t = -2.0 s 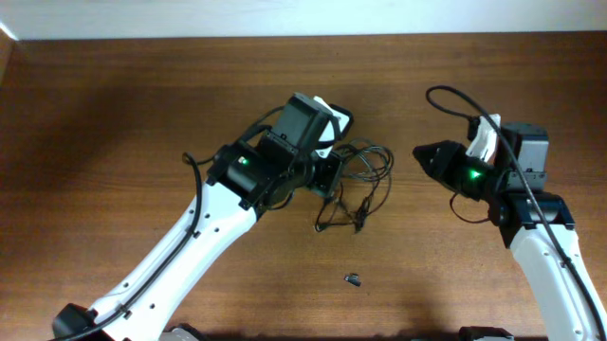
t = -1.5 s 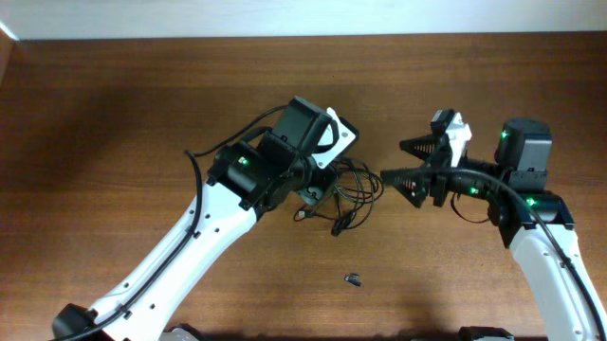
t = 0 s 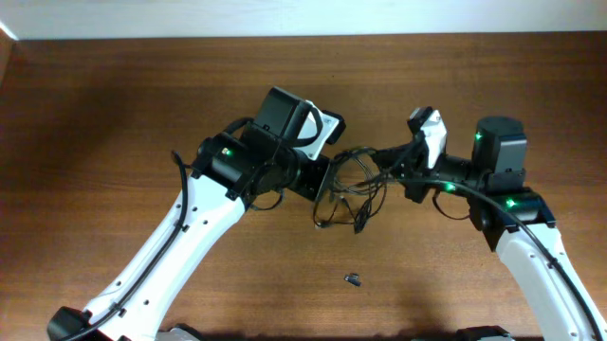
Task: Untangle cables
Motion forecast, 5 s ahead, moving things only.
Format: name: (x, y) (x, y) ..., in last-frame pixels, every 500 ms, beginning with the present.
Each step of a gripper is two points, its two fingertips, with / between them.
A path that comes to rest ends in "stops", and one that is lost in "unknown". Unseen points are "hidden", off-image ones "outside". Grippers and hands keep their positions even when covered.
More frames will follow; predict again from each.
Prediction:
tangled black cables: (352, 186) (368, 189) (356, 196) (354, 199) (356, 201) (359, 202) (360, 201) (361, 199) (362, 197) (366, 180) (381, 160)
robot's left gripper: (331, 177)/(331, 177) (328, 178)/(328, 178) (324, 181)/(324, 181) (319, 179)/(319, 179) (327, 178)/(327, 178) (347, 183)/(347, 183) (349, 177)/(349, 177) (345, 170)/(345, 170) (355, 173)/(355, 173) (355, 173)/(355, 173) (335, 166)/(335, 166)
robot's right gripper: (376, 155)/(376, 155) (405, 155)/(405, 155) (425, 163)/(435, 172) (393, 164)/(422, 145) (375, 207)/(384, 159) (375, 200)/(380, 169) (374, 183)/(385, 146) (374, 177)/(385, 140) (377, 166)/(382, 151) (380, 147)/(380, 147) (454, 111)/(461, 108)

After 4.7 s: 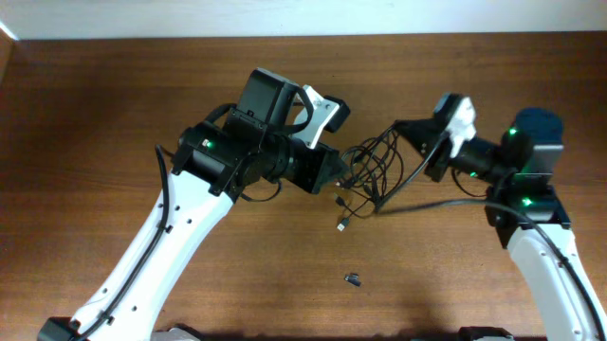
tangled black cables: (368, 172) (378, 168) (370, 186) (363, 196) (355, 192) (352, 183) (368, 160) (371, 165) (368, 186) (373, 194) (369, 197)
robot's left gripper: (345, 170)/(345, 170) (334, 166)/(334, 166) (341, 165)/(341, 165) (357, 175)/(357, 175) (352, 171)/(352, 171) (319, 152)/(319, 152) (313, 155)/(313, 155) (313, 156)/(313, 156) (354, 171)/(354, 171) (361, 171)/(361, 171) (362, 167)/(362, 167)
robot's right gripper: (394, 124)/(394, 124) (452, 117)/(472, 112) (400, 190)/(412, 147) (375, 172)/(378, 157) (371, 167)/(371, 167) (366, 171)/(366, 170) (402, 107)/(402, 107) (439, 129)/(475, 118) (387, 179)/(396, 147) (378, 176)/(383, 154) (375, 180)/(379, 155)

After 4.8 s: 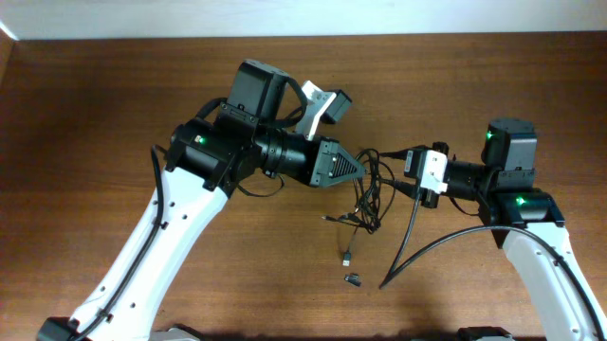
tangled black cables: (368, 196) (370, 198) (367, 192) (355, 177) (330, 161) (329, 174) (315, 172) (341, 170) (345, 170) (347, 174) (349, 178)
robot's left gripper: (361, 170)/(361, 170) (384, 176)/(384, 176) (372, 156)/(372, 156) (356, 138)/(356, 138) (285, 123)/(285, 123) (284, 152)/(284, 152) (298, 142)/(298, 142) (327, 138)/(327, 138) (337, 140)/(337, 140) (356, 147)/(356, 147) (325, 149)/(325, 149)
robot's right gripper: (377, 176)/(381, 156) (375, 178)/(379, 157) (377, 172)/(378, 166) (377, 171)/(377, 171) (374, 176)/(374, 175) (381, 129)/(412, 93) (376, 152)/(403, 122) (377, 148)/(388, 149) (376, 146)/(383, 157) (382, 154)/(382, 154) (405, 130)/(407, 136)

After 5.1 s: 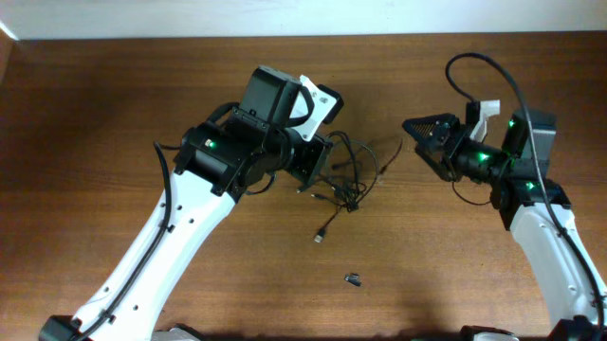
tangled black cables: (349, 179) (351, 154) (353, 130) (350, 131) (348, 135) (326, 145) (321, 141) (349, 147) (353, 158) (327, 183) (313, 191)
robot's left gripper: (324, 149)/(324, 149) (327, 106)/(327, 106) (329, 85)/(329, 85) (338, 92)/(338, 92) (338, 92)/(338, 92) (223, 119)/(262, 114) (199, 131)/(253, 126) (243, 100)/(290, 120) (286, 111)/(301, 162) (290, 113)/(304, 169) (311, 153)/(311, 153)
robot's right gripper: (406, 124)/(417, 148) (399, 150)/(422, 161) (372, 168)/(390, 146) (363, 160)/(382, 141) (372, 149)/(372, 149) (360, 156)/(360, 156) (364, 126)/(364, 126) (394, 113)/(394, 113) (403, 127)/(403, 127) (361, 164)/(360, 163) (359, 160)/(359, 159)

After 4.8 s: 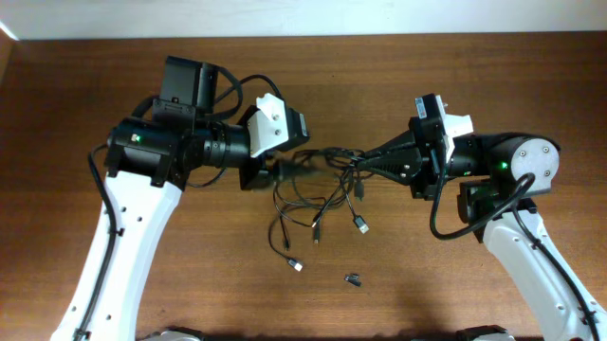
tangled black cables: (318, 191) (305, 189) (307, 189) (309, 189) (313, 188) (317, 187) (318, 187) (313, 191) (308, 196) (306, 196) (308, 191)
robot's left gripper: (308, 141)/(312, 168) (299, 145)/(299, 145) (277, 135)/(277, 135) (316, 127)/(316, 127) (335, 137)/(335, 137) (336, 133)/(336, 133) (340, 114)/(340, 114) (347, 128)/(347, 128) (337, 155)/(337, 155) (284, 134)/(284, 134) (318, 129)/(318, 129)
robot's right gripper: (359, 161)/(359, 160) (355, 164)/(353, 136) (354, 128)/(359, 135) (358, 123)/(357, 136) (363, 116)/(363, 121) (363, 119)/(363, 119) (356, 133)/(356, 133) (357, 132)/(357, 132) (356, 154)/(356, 153) (355, 161)/(353, 141) (364, 108)/(364, 118)

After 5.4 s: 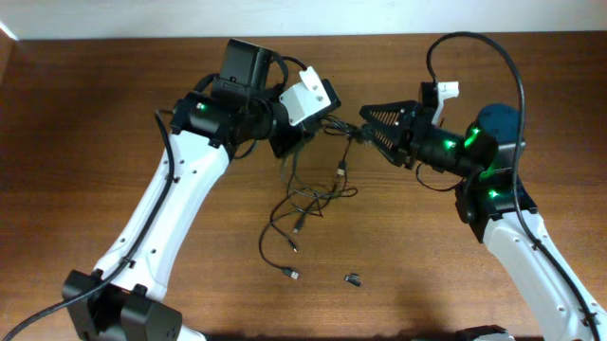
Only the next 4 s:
tangled black cables: (310, 188) (314, 191) (315, 191) (317, 188) (314, 179) (313, 174) (320, 181) (322, 177) (324, 172)
robot's left gripper: (319, 125)/(319, 125) (339, 119)/(339, 119) (344, 124)/(344, 124) (342, 124)/(342, 124) (314, 88)/(314, 88) (318, 95)/(318, 95) (337, 117)/(337, 117) (339, 119)/(339, 119) (328, 96)/(328, 96)
robot's right gripper: (362, 111)/(363, 127) (360, 115)/(360, 132) (363, 117)/(363, 124) (364, 111)/(364, 111) (358, 157)/(358, 157) (355, 128)/(361, 127) (368, 104)/(373, 110) (371, 107)/(371, 107) (360, 118)/(360, 118)

